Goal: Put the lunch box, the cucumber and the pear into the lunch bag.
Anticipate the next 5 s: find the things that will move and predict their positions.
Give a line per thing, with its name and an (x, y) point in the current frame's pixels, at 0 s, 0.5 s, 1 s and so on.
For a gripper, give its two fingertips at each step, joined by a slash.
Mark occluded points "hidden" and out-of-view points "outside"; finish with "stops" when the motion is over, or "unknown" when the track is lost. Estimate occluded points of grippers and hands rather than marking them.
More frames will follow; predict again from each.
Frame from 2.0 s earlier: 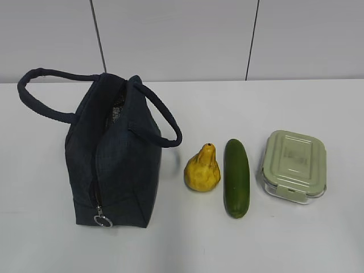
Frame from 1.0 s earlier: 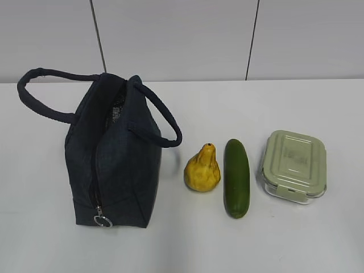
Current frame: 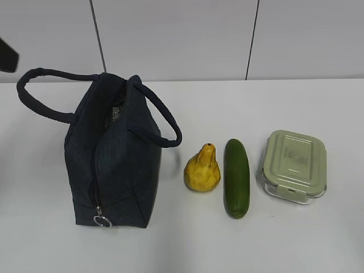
robot's left gripper: outside/(14, 65) (64, 80)/(88, 75) (77, 110)/(100, 106) (93, 113)/(93, 113) stops
robot's right gripper: outside outside outside outside outside outside (328, 194)/(353, 199) (331, 167)/(352, 179) (319, 163)/(337, 173) (313, 159)/(334, 171) (302, 168)/(323, 183)

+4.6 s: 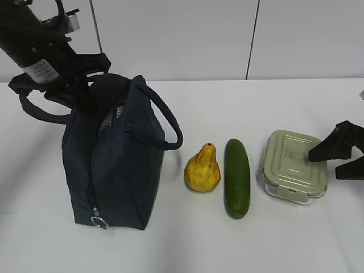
dark blue lunch bag: (112, 154) (112, 154) (112, 154) (118, 152) (127, 149) (138, 142) (137, 144) (137, 145) (132, 143) (121, 139) (112, 137)
green-lidded lunch box: (294, 167) (287, 165) (280, 163) (272, 127) (253, 81) (187, 51) (167, 81) (168, 113) (153, 126) (132, 132) hidden
robot's left gripper: (94, 113)/(94, 113) (94, 113)/(94, 113) (94, 113)/(94, 113) (99, 112)/(99, 112) (118, 103)/(118, 103) (128, 94)/(128, 94) (129, 96)/(129, 96) (132, 94)/(132, 94) (133, 91)/(134, 91) (134, 92)/(135, 92) (138, 93)/(138, 93)
robot's right gripper: (310, 160)/(334, 173) (297, 168)/(317, 183) (290, 164)/(304, 178) (286, 148)/(295, 161) (267, 74)/(271, 91) (199, 44)/(204, 65) (183, 83)/(192, 98) (196, 120)/(209, 131) (158, 110)/(172, 123) (134, 125)/(148, 137) (127, 121)/(140, 135)

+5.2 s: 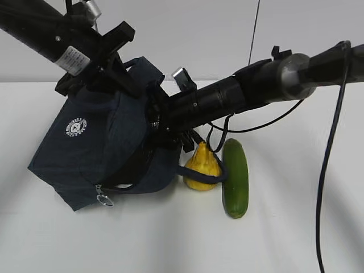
dark blue lunch bag: (109, 139) (111, 143) (105, 146) (103, 145) stops
green-lidded lunch box: (114, 155) (122, 158) (118, 156) (115, 154) (112, 153) stops
green cucumber: (235, 178) (242, 178) (241, 179) (241, 179) (242, 179) (240, 176) (221, 127) (183, 97) (152, 112) hidden hidden
robot's left gripper: (139, 95)/(139, 95) (139, 95)/(139, 95) (106, 104)/(106, 104) (97, 108)/(97, 108) (97, 108)/(97, 108) (97, 108)/(97, 108) (97, 108)/(97, 108) (97, 108)/(97, 108) (97, 108)/(97, 108) (100, 106)/(100, 106) (101, 106)/(101, 105)
robot's right gripper: (123, 126)/(135, 141) (126, 113)/(139, 135) (173, 132)/(194, 141) (226, 154)/(252, 153) (230, 171)/(251, 169) (227, 172)/(245, 172) (218, 123)/(234, 122) (169, 79)/(186, 85) (146, 99)/(164, 106) (126, 113)/(142, 125) (115, 104)/(136, 122)

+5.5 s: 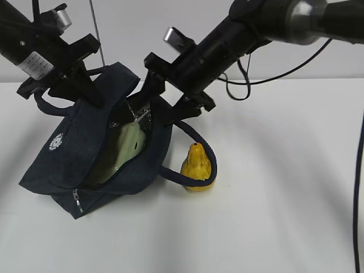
dark blue lunch bag: (101, 145) (102, 145) (104, 143) (105, 142) (92, 141) (79, 140) (67, 142) (65, 142) (65, 142) (67, 142) (70, 142)
green-lidded lunch box: (113, 153) (114, 154) (115, 155) (117, 155) (106, 151) (100, 148) hidden hidden hidden hidden hidden
yellow pear: (198, 168) (198, 168) (199, 167) (200, 167) (199, 168) (199, 169) (202, 169) (202, 169) (202, 169) (197, 162) (190, 153)
robot's left gripper: (101, 105)/(101, 105) (100, 107)/(100, 107) (102, 99)/(102, 99) (102, 92)/(102, 92) (78, 95)/(78, 95) (57, 105)/(57, 105) (50, 107)/(50, 107) (53, 106)/(53, 106) (54, 106)/(54, 106) (54, 106)/(54, 106) (60, 104)/(61, 104)
robot's right gripper: (138, 108)/(161, 121) (199, 137)/(224, 136) (235, 195)/(260, 189) (245, 224)/(271, 216) (220, 183)/(244, 177) (217, 179)/(240, 172) (199, 146)/(223, 143) (191, 154)/(217, 152) (190, 158)/(213, 156) (191, 152)/(205, 151) (186, 142)/(199, 141)

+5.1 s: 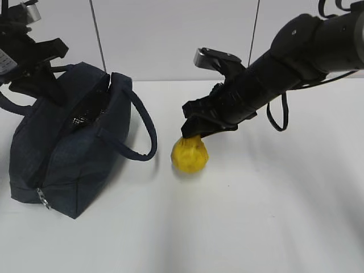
dark blue lunch bag: (71, 142) (77, 140) (80, 140) (83, 139) (83, 139) (84, 139) (131, 133) (179, 130) (187, 134) (191, 137) (193, 138)
green-lidded lunch box: hidden (91, 145) (95, 146) (99, 147) (99, 147) (100, 147) (141, 142) hidden (191, 142) (193, 143) (195, 144)
yellow pear: (189, 152) (165, 88) (129, 108) (94, 127) (94, 127) (93, 127) (133, 122) (175, 120) (181, 126) (187, 147) (194, 161)
robot's left gripper: (63, 103)/(63, 103) (70, 99)/(70, 99) (72, 99)/(72, 99) (72, 98)/(72, 98) (72, 98)/(72, 98) (72, 98)/(72, 98) (112, 91)/(112, 91) (169, 100)/(169, 100) (170, 106)/(170, 106) (157, 112)/(167, 108) (158, 113)/(174, 107)
robot's right gripper: (184, 135)/(196, 134) (161, 61)/(174, 62) (105, 79)/(118, 84) (91, 85)/(115, 95) (136, 103)/(161, 110) (132, 122)/(140, 125) (176, 106)/(177, 107) (212, 97)/(212, 97) (210, 93)/(211, 93) (197, 95)/(215, 97) (204, 62)/(226, 63)

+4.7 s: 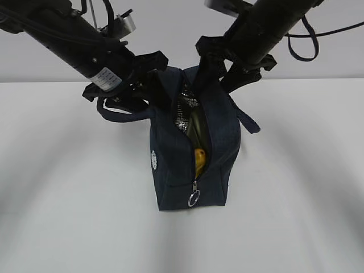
dark blue lunch bag: (193, 138) (193, 138) (194, 137) (194, 137) (194, 137) (194, 137) (194, 135) (193, 134) (192, 132) stops
yellow pear: (193, 161) (194, 162) (195, 162) (196, 163) (196, 162) (196, 161) (195, 159) (194, 157) (192, 155) stops
robot's left gripper: (153, 114)/(170, 108) (158, 99)/(175, 94) (154, 90)/(171, 85) (149, 90)/(166, 86) (146, 93)/(162, 91) (138, 79)/(155, 77) (126, 63)/(143, 62) (123, 64)/(140, 64) stops
robot's right gripper: (196, 90)/(217, 91) (211, 77)/(233, 77) (214, 168)/(228, 153) (213, 211)/(225, 192) (199, 234)/(205, 211) (194, 227)/(201, 204) (191, 217)/(198, 196) (185, 220)/(192, 200) (179, 211)/(187, 192) (178, 211)/(186, 192) (174, 213)/(181, 195)

